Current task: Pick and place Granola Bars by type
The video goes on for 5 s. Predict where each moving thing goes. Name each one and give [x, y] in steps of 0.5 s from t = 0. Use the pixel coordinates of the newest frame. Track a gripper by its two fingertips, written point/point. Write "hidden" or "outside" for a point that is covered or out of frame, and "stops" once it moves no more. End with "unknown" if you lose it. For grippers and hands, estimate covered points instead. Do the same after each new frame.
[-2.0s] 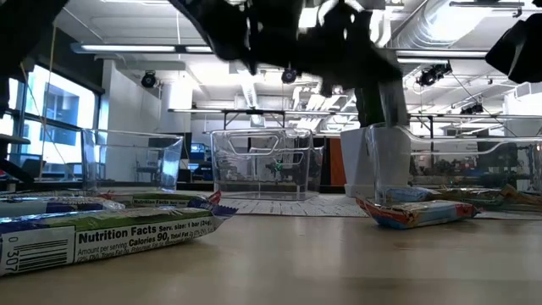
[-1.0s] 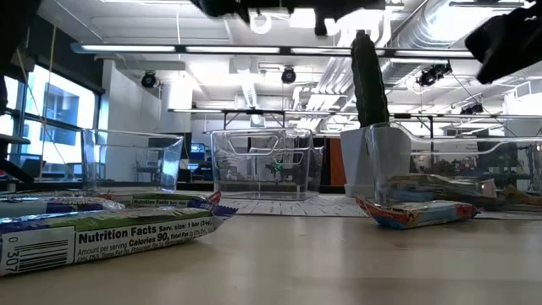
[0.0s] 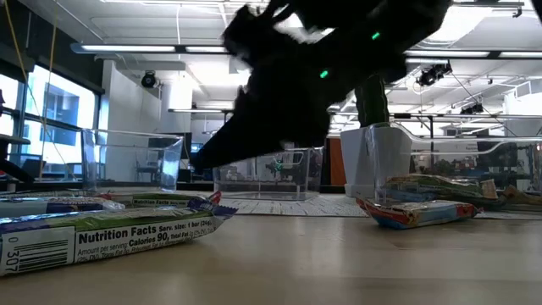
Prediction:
green granola bar with red ends: [159, 202] [157, 202] [156, 200] [244, 83] [275, 115] [273, 147] [270, 163] [269, 174] [268, 186] stops
robot's right gripper: [194, 161]/[199, 157] [165, 211]/[173, 202] [177, 214]/[180, 209] [261, 67]/[263, 64] [287, 120]/[289, 119] [295, 152]/[297, 150] [285, 150]/[287, 147] [319, 122]/[313, 118] [423, 136]/[398, 135] [436, 195]/[405, 189] [439, 227]/[412, 217]

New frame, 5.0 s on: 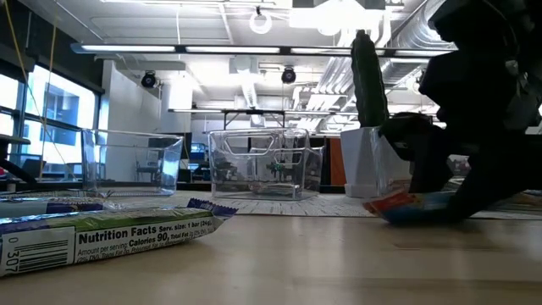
blue granola bar with red ends: [420, 207] [374, 150] [263, 91] [269, 184] stops
robot's right gripper: [439, 227]/[412, 217] [384, 166]/[382, 166] [265, 75]/[265, 74] [270, 108]/[270, 107] [328, 30]/[321, 31] outside outside outside outside outside outside

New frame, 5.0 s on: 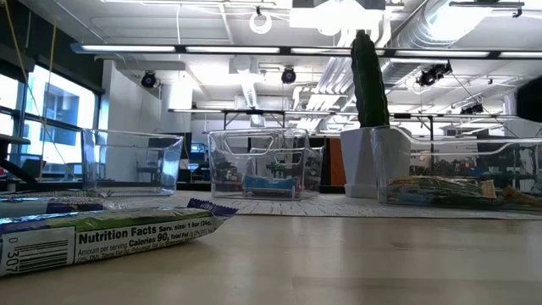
brown granola bar: hidden [284, 97] [267, 105] [264, 149] [268, 179] stops
robot's left gripper: outside outside outside outside outside [150, 41]/[155, 23] [83, 152]/[94, 141] [72, 183]/[74, 178] [86, 194]/[84, 194] [91, 175]/[90, 177] [74, 203]/[71, 211]
robot's right gripper: outside [371, 155]/[361, 152] [261, 100]/[262, 98] [262, 136]/[264, 135] [249, 117]/[252, 114] outside/[285, 1] outside outside outside outside [316, 27]/[311, 34]

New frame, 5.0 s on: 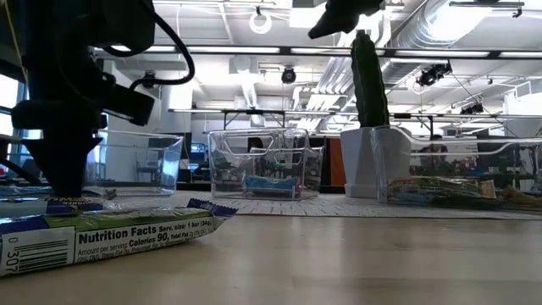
white granola bar with red ends: [47, 194] [61, 176] [75, 159] [195, 94] [259, 106] [257, 157] [263, 169] [261, 180] stops
robot's left gripper: [74, 203]/[71, 211] [80, 203]/[80, 210] [88, 202]/[90, 205] [214, 97]/[220, 95] [268, 101]/[276, 100] [273, 149]/[279, 150] [275, 151]/[281, 153] [272, 139]/[282, 140] [216, 45]/[225, 37] [100, 55]/[98, 45] [37, 181]/[25, 189]
robot's right gripper: [316, 27]/[311, 34] [320, 61]/[317, 65] [326, 71]/[323, 78] [329, 68]/[326, 78] [354, 52]/[346, 64] [367, 40]/[356, 54] [364, 43]/[354, 55] [373, 41]/[360, 55] [369, 42]/[357, 55] [349, 45]/[343, 56] [348, 43]/[342, 55]

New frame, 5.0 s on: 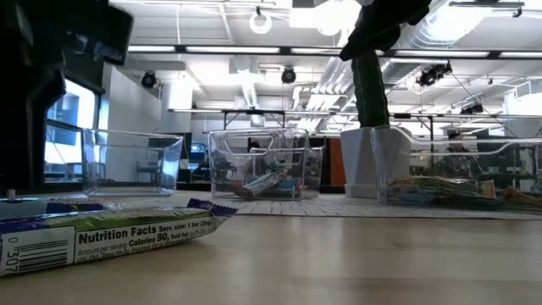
white granola bar with purple ends: [47, 208] [47, 208] [47, 208] [84, 172] [136, 127] [131, 144] [133, 154] [133, 172] [131, 187] stops
robot's left gripper: [37, 181]/[25, 189] [44, 190]/[30, 198] [47, 220]/[22, 237] [79, 209]/[69, 217] [178, 89]/[178, 94] [141, 129]/[142, 134] [148, 159]/[149, 164] [143, 165]/[144, 169] [150, 149]/[152, 159] [178, 111]/[183, 119] [181, 114]/[188, 121]
robot's right gripper: [348, 43]/[342, 55] [346, 45]/[341, 55] [345, 46]/[340, 56] [345, 45]/[339, 55] [344, 45]/[339, 55] [341, 41]/[337, 52] [332, 29]/[328, 41] [321, 22]/[319, 33] [433, 85]/[419, 94] outside outside

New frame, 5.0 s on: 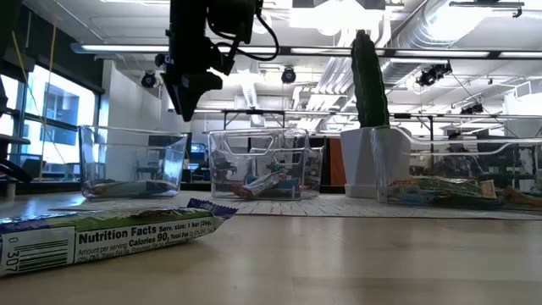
blue granola bar: hidden hidden hidden [429, 97] [316, 131] [203, 166] [135, 186] [135, 186] [135, 186] hidden hidden
green granola bar with purple ends: [106, 237] [106, 237] [106, 237] [106, 237] [106, 237] [106, 237] [106, 237] [106, 237] [104, 236] [97, 232] [90, 229]
robot's left gripper: [181, 114]/[188, 121] [181, 114]/[188, 121] [178, 108]/[185, 114] [204, 35]/[213, 35] [200, 13]/[208, 10] [201, 13]/[207, 10] [199, 11]/[206, 8] [171, 8]/outside [124, 60]/[137, 7] [163, 179]/[188, 155] [149, 207]/[174, 190]
robot's right gripper: outside outside outside [321, 39]/[318, 43] [173, 57]/[177, 59] [146, 119]/[153, 117] [168, 65]/[172, 62] [292, 19]/[290, 22] [317, 10]/[313, 11] [332, 17]/[327, 18] [333, 18]/[328, 18]

